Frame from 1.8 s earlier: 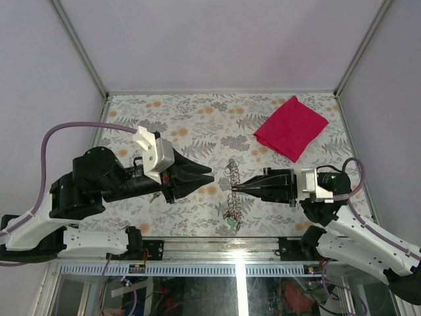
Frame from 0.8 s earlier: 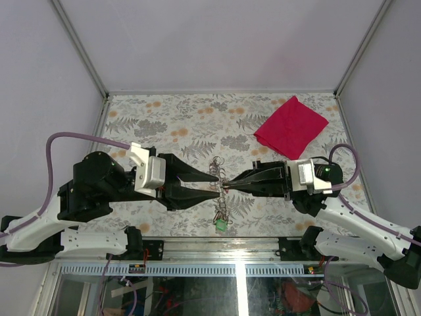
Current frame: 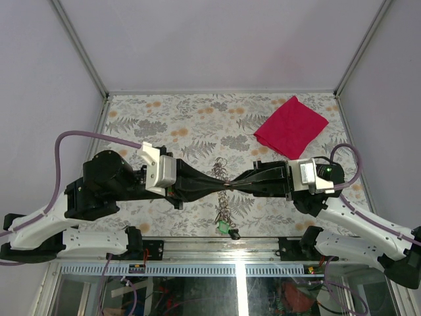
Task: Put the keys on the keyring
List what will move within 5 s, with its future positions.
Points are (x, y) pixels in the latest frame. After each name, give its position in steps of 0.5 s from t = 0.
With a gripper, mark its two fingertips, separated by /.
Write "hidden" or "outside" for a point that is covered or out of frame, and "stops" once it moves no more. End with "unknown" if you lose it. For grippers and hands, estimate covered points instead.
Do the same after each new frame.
large metal keyring with clips and tagged keys: (223, 196) (228, 192) (225, 199) (224, 201) (222, 201) (224, 203) (231, 207) (237, 210) (242, 205) (233, 196) (224, 187)
robot's left gripper: (228, 184)/(229, 185) (228, 181)/(228, 182) (228, 189)/(228, 190) (225, 189)/(226, 190) (225, 189)/(225, 190) (222, 189)/(223, 191) (207, 176)/(209, 189) (208, 178)/(210, 190) (206, 178)/(208, 190) (205, 177)/(206, 189) (219, 173)/(221, 190)
robot's right gripper: (225, 186)/(225, 186) (233, 189)/(232, 176) (231, 192)/(231, 180) (228, 195)/(228, 185) (223, 194)/(223, 190) (221, 190)/(221, 190) (231, 195)/(231, 195) (244, 206)/(244, 206) (247, 193)/(247, 193) (242, 181)/(242, 181) (230, 179)/(230, 179)

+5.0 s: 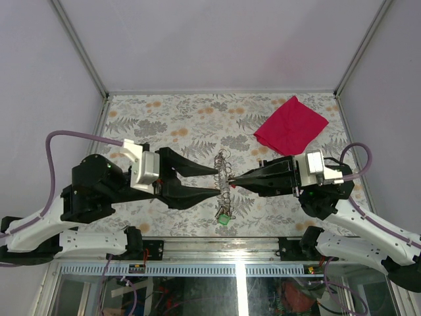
large metal keyring with clips and tagged keys: (224, 186) (228, 191) (228, 191) (227, 195) (225, 201) (223, 203) (222, 203) (221, 201) (224, 196) stops
robot's left gripper: (220, 173)/(222, 190) (229, 175)/(230, 188) (232, 179)/(232, 180) (231, 182)/(231, 183) (227, 188)/(227, 188) (224, 190)/(224, 190) (222, 191)/(222, 192) (213, 178)/(215, 184) (217, 171)/(219, 183) (227, 177)/(229, 189) (232, 181)/(232, 184)
robot's right gripper: (230, 179)/(230, 179) (230, 180)/(230, 180) (230, 180)/(230, 180) (235, 183)/(235, 174) (231, 192)/(231, 184) (225, 197)/(224, 189) (220, 195)/(220, 195) (223, 194)/(223, 194) (227, 185)/(227, 185) stops

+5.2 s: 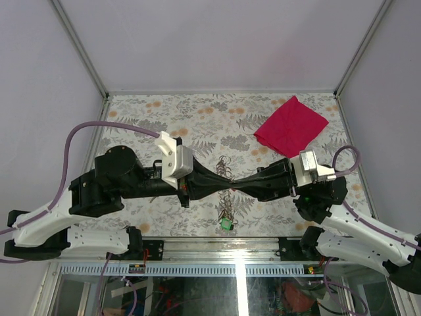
large metal keyring with clips and tagged keys: (225, 193) (231, 194) (230, 196) (240, 198) (258, 210) (254, 205) (252, 203) (241, 203) (240, 210) (243, 212) (245, 212)
robot's left gripper: (233, 182)/(233, 183) (235, 185)/(235, 185) (233, 181)/(234, 189) (217, 170)/(222, 189) (209, 175)/(218, 192) (192, 172)/(203, 181) (169, 167)/(181, 168) (150, 171)/(161, 168) (150, 173)/(159, 173) (152, 184)/(161, 185) (156, 189)/(160, 189)
robot's right gripper: (230, 183)/(230, 183) (233, 187)/(232, 181) (232, 184)/(232, 184) (244, 198)/(244, 198) (264, 206)/(264, 206) (263, 201)/(263, 201) (254, 196)/(254, 196) (244, 197)/(244, 197) (249, 203)/(249, 203) (249, 207)/(249, 207) (250, 208)/(250, 208)

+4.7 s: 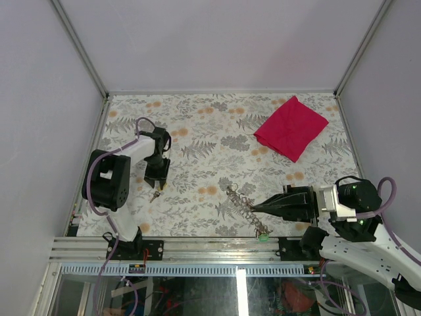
large metal keyring with clips and tagged keys: (247, 211) (243, 214) (249, 217) (258, 210) (260, 207) (255, 207) (251, 208) (251, 208) (254, 203) (255, 196) (234, 195)
key with yellow tag: (159, 192) (161, 193) (187, 193) (211, 185) (211, 184) (210, 186) (209, 188) (209, 188) (210, 180) (210, 169) (206, 161)
robot's left gripper: (154, 187)/(161, 187) (159, 189)/(159, 189) (189, 191)/(189, 191) (207, 176)/(215, 179) (205, 180)/(214, 184) (207, 182)/(215, 188) (208, 180)/(214, 184) (210, 182)/(213, 184) (211, 181)/(211, 182) (212, 164)/(212, 164) (204, 157)/(204, 158)
robot's right gripper: (250, 208)/(250, 208) (250, 208)/(250, 208) (256, 205)/(256, 205) (261, 201)/(261, 201) (261, 201)/(261, 201) (260, 201)/(260, 201) (258, 200)/(258, 200) (258, 200)/(258, 200) (258, 199)/(258, 199) (259, 186)/(259, 186) (240, 186)/(240, 186)

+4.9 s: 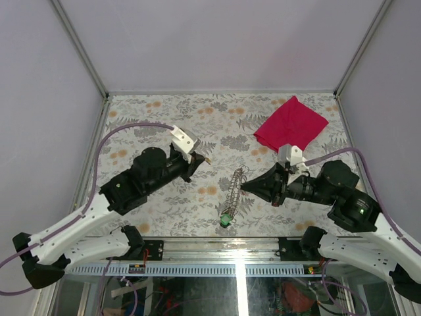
large metal keyring with clips and tagged keys: (234, 196) (235, 193) (233, 193) (225, 205) (217, 206) (212, 194) (212, 198) (211, 200) (208, 193) (208, 195) (210, 190)
key with yellow tag: (207, 160) (201, 168) (198, 175) (204, 178) (206, 187) (206, 190) (205, 190) (204, 190) (206, 192) (206, 190) (206, 187)
robot's left gripper: (204, 158)/(205, 158) (199, 166)/(199, 166) (197, 171)/(197, 172) (204, 174)/(204, 175) (207, 183)/(207, 184) (206, 188)/(206, 189) (205, 189)/(205, 190) (205, 189)/(205, 190) (206, 190)/(206, 190) (205, 189)/(205, 190) (205, 184)/(205, 185)
robot's right gripper: (241, 185)/(241, 185) (237, 185)/(237, 185) (230, 186)/(230, 186) (228, 196)/(228, 196) (221, 197)/(221, 197) (216, 187)/(216, 187) (208, 190)/(208, 190) (209, 188)/(209, 188) (210, 184)/(210, 184) (210, 184)/(210, 184) (212, 178)/(212, 178)

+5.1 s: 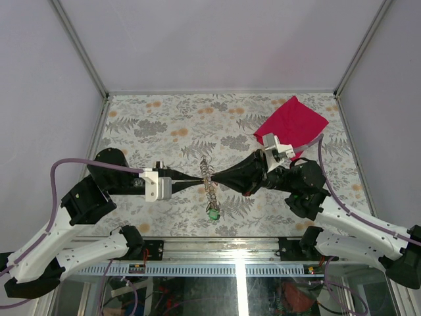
large metal keyring with clips and tagged keys: (209, 188) (212, 186) (213, 185) (214, 185) (214, 185) (214, 186) (214, 185) (218, 185) (215, 184) (212, 188) (209, 195)
key with yellow tag: (207, 186) (209, 181) (211, 184) (212, 187) (213, 188) (213, 188) (213, 188) (216, 189) (213, 187) (210, 190) (208, 194)
robot's left gripper: (205, 182)/(205, 183) (207, 176)/(208, 177) (208, 174)/(208, 182) (202, 163)/(204, 175) (210, 165)/(212, 176) (214, 171)/(214, 175) (216, 173)/(217, 174) (219, 175)/(219, 176) (214, 175)/(214, 176) (209, 186)/(209, 187) (209, 190)/(209, 191)
robot's right gripper: (212, 176)/(212, 176) (215, 168)/(215, 168) (219, 164)/(219, 164) (217, 171)/(217, 171) (216, 172)/(216, 172) (216, 172)/(216, 172) (217, 172)/(217, 172) (222, 176)/(223, 171) (230, 184)/(232, 172) (220, 193)/(219, 182) (212, 194)/(211, 183)

